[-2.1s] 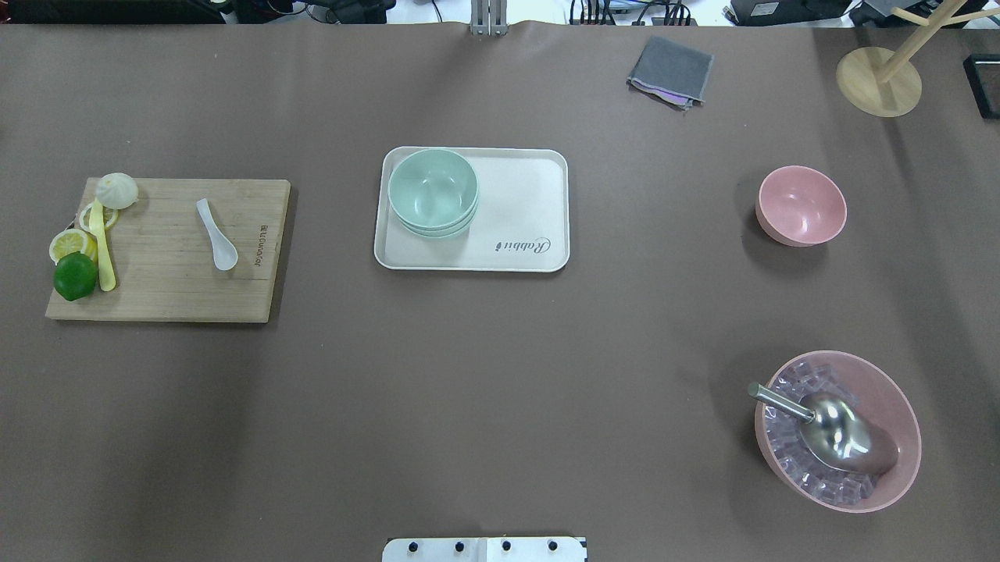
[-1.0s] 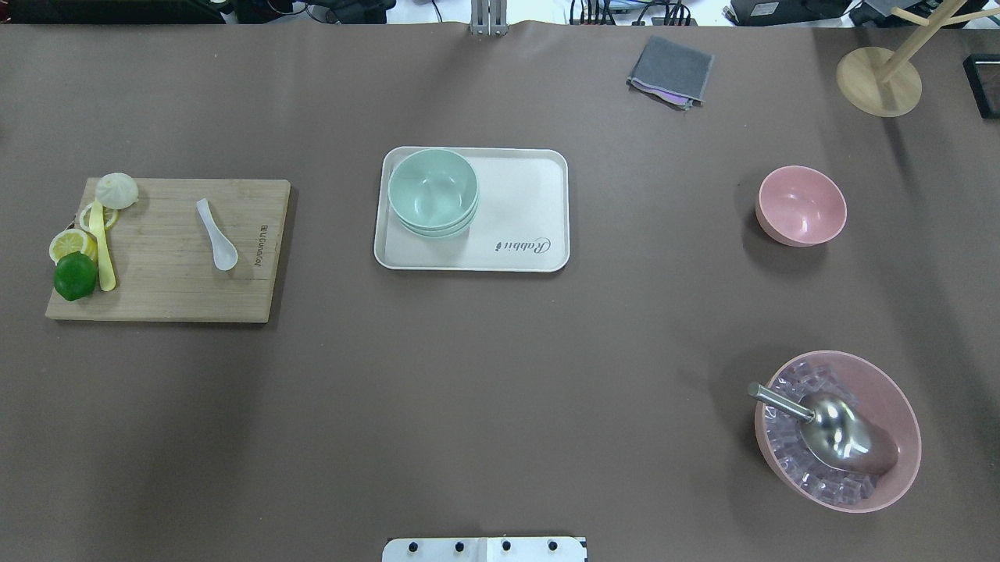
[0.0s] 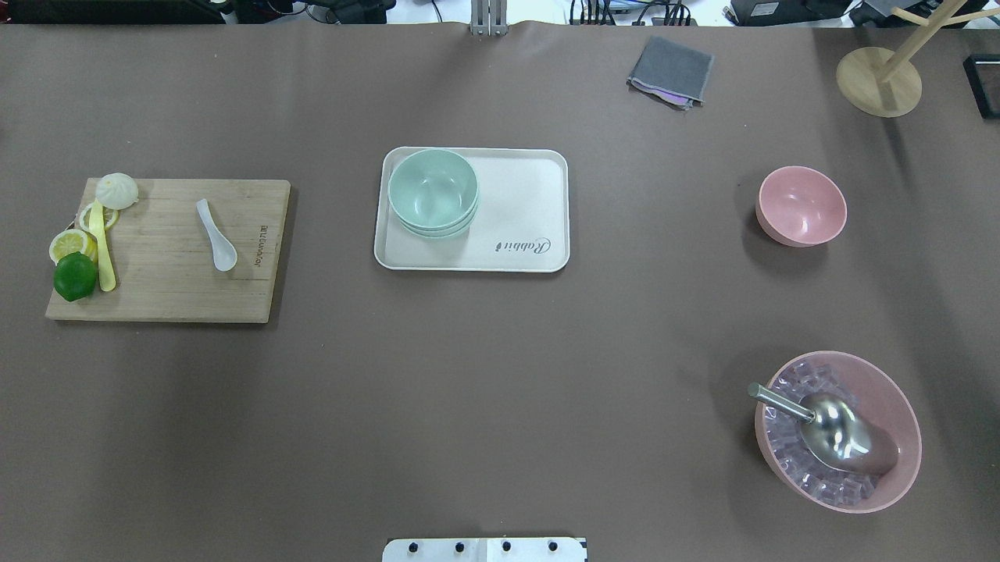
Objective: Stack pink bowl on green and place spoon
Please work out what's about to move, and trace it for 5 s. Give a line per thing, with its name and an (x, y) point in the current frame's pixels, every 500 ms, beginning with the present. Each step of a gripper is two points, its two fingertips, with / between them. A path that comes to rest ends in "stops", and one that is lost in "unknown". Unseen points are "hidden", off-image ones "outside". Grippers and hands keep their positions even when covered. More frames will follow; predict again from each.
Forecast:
small pink bowl: (802, 206) (802, 206) (802, 206) (801, 207) (794, 211) (732, 174) (595, 142) (492, 147) (427, 161) (421, 170) (429, 179)
robot's right gripper: outside (912, 186)/(959, 165) (829, 203)/(876, 191) (827, 207)/(846, 205) (830, 201)/(833, 200) (781, 171)/(783, 171) (629, 147)/(631, 147) (531, 153)/(533, 154) (468, 174)/(470, 174) (467, 181)/(470, 181) (474, 187)/(477, 188)

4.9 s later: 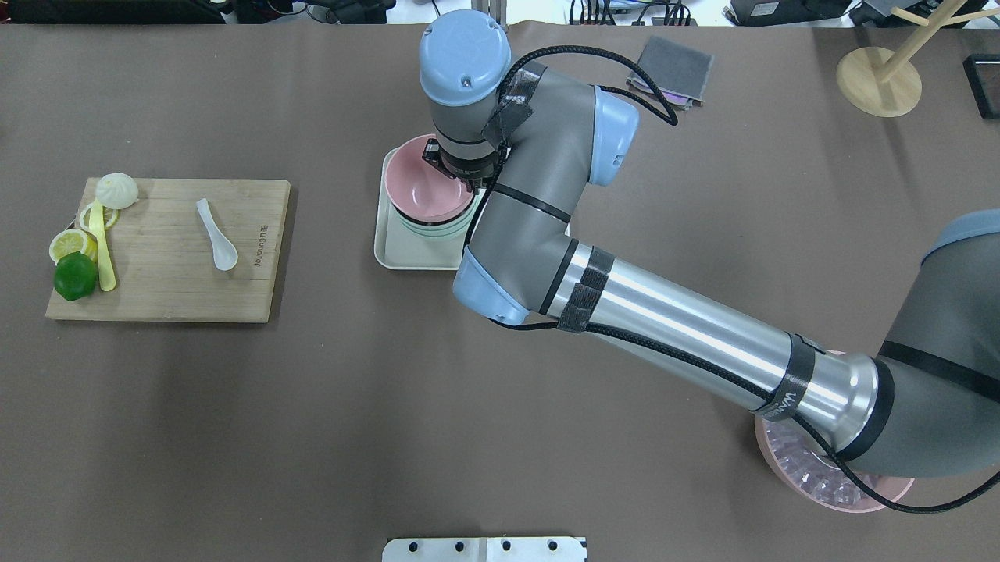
robot's left gripper: outside outside outside outside outside outside outside outside (12, 161)/(71, 160) (127, 175)/(184, 164) (152, 194)/(209, 180)
robot's right gripper: (474, 186)/(476, 187) (475, 188)/(478, 189) (475, 190)/(478, 191) (473, 195)/(476, 196) (474, 195)/(476, 195) (474, 194)/(477, 195) (455, 184)/(489, 193) (484, 163)/(542, 174) (599, 152)/(658, 154) (731, 133)/(790, 126) (842, 152)/(901, 144)

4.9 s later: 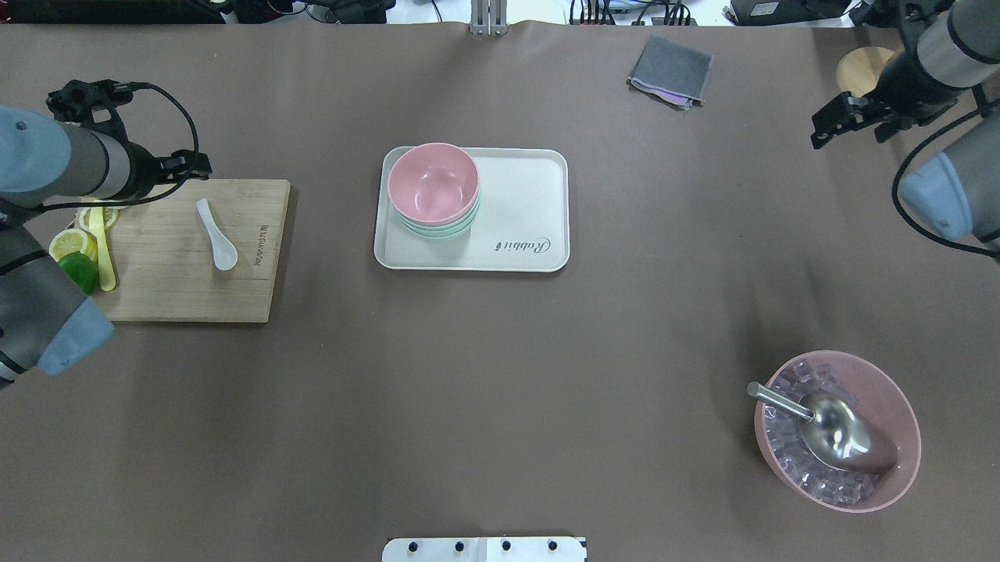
white soup spoon: (219, 239) (217, 240) (214, 242) (215, 242) (231, 233) (314, 193) (403, 156) (425, 167) (438, 174) (429, 173) (428, 172)
robot's left gripper: (148, 187)/(205, 174) (170, 214)/(223, 200) (196, 225)/(226, 217) (207, 223)/(217, 221) (226, 212)/(235, 210) (300, 173)/(310, 170) (382, 141)/(391, 137) (418, 149)/(427, 144) (425, 162)/(433, 157) (416, 164)/(437, 154) (379, 171)/(436, 153)
robot's right gripper: (813, 143)/(872, 137) (915, 164)/(977, 155) (947, 167)/outside (948, 167)/outside (954, 176)/outside (982, 200)/outside (996, 197)/outside outside stops

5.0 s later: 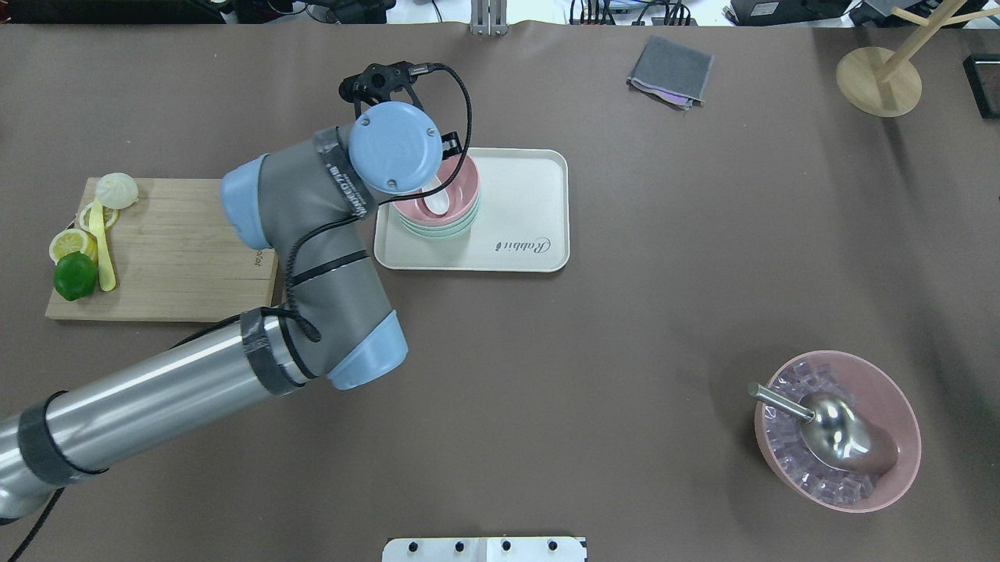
robot's left gripper: (379, 171)/(436, 153) (265, 147)/(333, 157) (54, 108)/(122, 140) outside outside outside outside outside outside stops

